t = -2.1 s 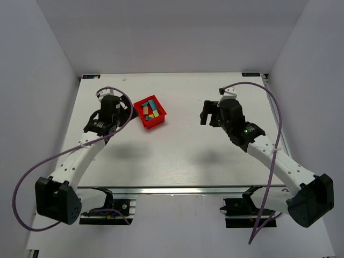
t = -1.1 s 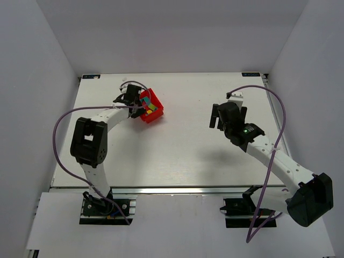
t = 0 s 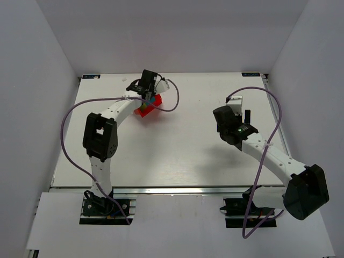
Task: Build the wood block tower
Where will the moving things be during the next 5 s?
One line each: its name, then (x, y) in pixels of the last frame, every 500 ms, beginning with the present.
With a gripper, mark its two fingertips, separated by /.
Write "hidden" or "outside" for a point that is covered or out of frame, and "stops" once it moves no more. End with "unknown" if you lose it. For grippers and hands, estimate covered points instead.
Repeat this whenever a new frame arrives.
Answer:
red plastic bin: (147, 104) (137, 100) (140, 102) (144, 106) (145, 108) (146, 111) (152, 107) (157, 92) (138, 103) (115, 100) (100, 108)
thick teal rectangular block: (151, 101) hidden hidden (184, 101) (189, 98) (192, 96) (192, 96) hidden (192, 96) stops
yellow block: hidden hidden hidden (146, 114) (175, 128) (190, 135) stops
lime green half-round block: (144, 106) hidden hidden hidden hidden hidden (163, 113) hidden (163, 113) stops
robot's left gripper: (136, 91)/(137, 93) (136, 90)/(136, 92) (140, 94)/(140, 97) (146, 100)/(145, 102) (149, 101)/(148, 103) (152, 106)/(151, 107) (156, 109)/(155, 111) (156, 83)/(157, 86) (122, 98)/(124, 99) (99, 105)/(101, 104) (88, 113)/(89, 112)
robot's right gripper: (227, 124)/(245, 125) (227, 127)/(245, 127) (228, 126)/(246, 126) (228, 125)/(247, 126) (228, 126)/(246, 127) (228, 128)/(246, 128) (227, 128)/(245, 129) (226, 128)/(244, 128) (218, 126)/(237, 125) (208, 120)/(225, 119) (198, 116)/(214, 115)

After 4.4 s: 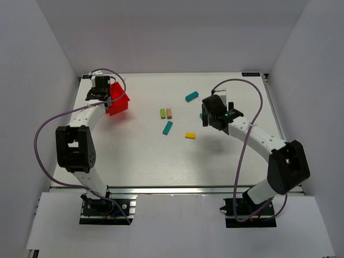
red plastic bin: (117, 99) (100, 107) (99, 109) (98, 109) (98, 109) (98, 109) (98, 109) (98, 108) (95, 107) stops
flat teal rectangular block: (168, 128) (168, 128) (168, 128) (168, 128) (168, 128) (168, 134) (169, 141) (171, 148) stops
robot's left gripper: (102, 102)/(104, 101) (87, 112)/(89, 110) (87, 121)/(94, 111) (85, 113)/(96, 99) (101, 122)/(113, 110) (102, 122)/(115, 110) (109, 118)/(122, 109) (114, 111)/(127, 105) (122, 107)/(135, 101) (147, 112)/(160, 109) (153, 113)/(164, 112)
robot's right gripper: (210, 121)/(227, 120) (199, 116)/(215, 115) (197, 117)/(213, 117) (176, 121)/(191, 119) (164, 129)/(176, 129) (169, 132)/(174, 131) (168, 140)/(169, 136) (173, 151)/(172, 147) (172, 149)/(173, 136) (189, 127)/(204, 117) (201, 122)/(218, 118)

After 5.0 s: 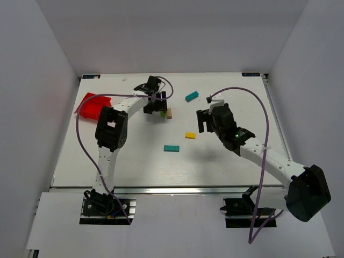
lime green half-round block: (163, 113) (163, 113) (172, 110) (178, 114) (184, 118) (185, 116) (185, 114) (184, 113) (183, 112) (185, 115) (198, 116)
robot's left gripper: (152, 113)/(165, 112) (161, 114)/(165, 114) (170, 110)/(174, 111) (187, 114)/(186, 118) (188, 117)/(186, 118) (188, 115)/(187, 117) (188, 113)/(187, 115) (186, 113)/(185, 114) (186, 111)/(184, 113) (188, 109)/(182, 118) (184, 90)/(178, 98)
robot's right gripper: (200, 121)/(217, 117) (203, 125)/(219, 122) (193, 129)/(207, 121) (187, 136)/(192, 127) (187, 129)/(191, 121) (184, 121)/(188, 114) (181, 116)/(184, 114) (179, 116)/(182, 114) (178, 116)/(180, 114) (181, 120)/(182, 118) (194, 120)/(198, 118)

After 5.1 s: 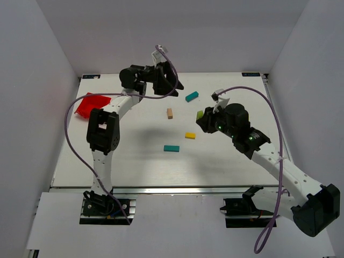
robot's left gripper: (184, 89)/(179, 95) (176, 59)/(183, 59) (106, 105)/(123, 100) (98, 115)/(116, 109) (86, 114)/(103, 104) (84, 116)/(102, 106) stops
robot's right gripper: (197, 120)/(201, 119) (204, 117)/(208, 115) (194, 123)/(196, 118) (180, 135)/(180, 131) (176, 147)/(176, 143) (176, 150)/(176, 145) (174, 148)/(174, 144) stops

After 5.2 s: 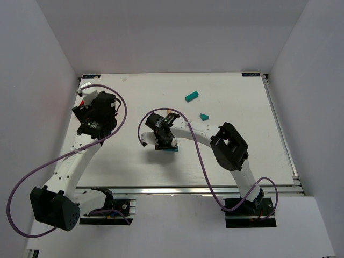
robot's left gripper: (84, 117)/(101, 107) (84, 117)/(101, 107) (84, 117)/(102, 107) (85, 117)/(102, 107) (85, 117)/(103, 107) (85, 117)/(103, 107) (86, 117)/(103, 107) (86, 117)/(103, 107) (87, 117)/(104, 107) (88, 117)/(106, 107) (91, 116)/(109, 107)
robot's right gripper: (173, 149)/(173, 143) (173, 150)/(172, 144) (171, 149)/(171, 144) (171, 149)/(171, 145) (171, 149)/(171, 145) (171, 149)/(171, 145) (171, 149)/(171, 145) (171, 149)/(171, 145) (171, 150)/(171, 144) (170, 154)/(171, 139) (170, 113)/(181, 100)

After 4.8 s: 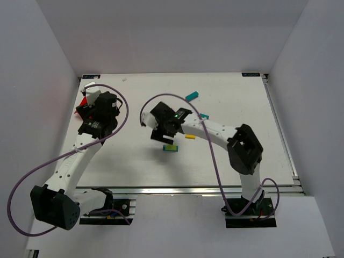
thick teal rectangular block: (192, 96) (192, 96) (192, 96) (192, 96) (191, 97) (194, 106) (195, 116) (195, 117) (176, 108) (170, 128) (170, 139)
robot's left gripper: (89, 116)/(107, 107) (95, 114)/(112, 106) (96, 113)/(114, 105) (96, 112)/(114, 104) (97, 112)/(115, 105) (97, 112)/(115, 104) (98, 111)/(116, 104) (98, 111)/(116, 103) (100, 110)/(118, 103) (95, 110)/(114, 103) (97, 111)/(116, 104)
robot's right gripper: (168, 139)/(172, 123) (179, 91)/(194, 92) (183, 97)/(196, 103) (185, 94)/(197, 102) (190, 95)/(195, 98) (193, 104)/(197, 105) (192, 118)/(197, 118) (193, 117)/(198, 116) (177, 111)/(180, 108) (168, 130)/(169, 125) (168, 142)/(168, 137)

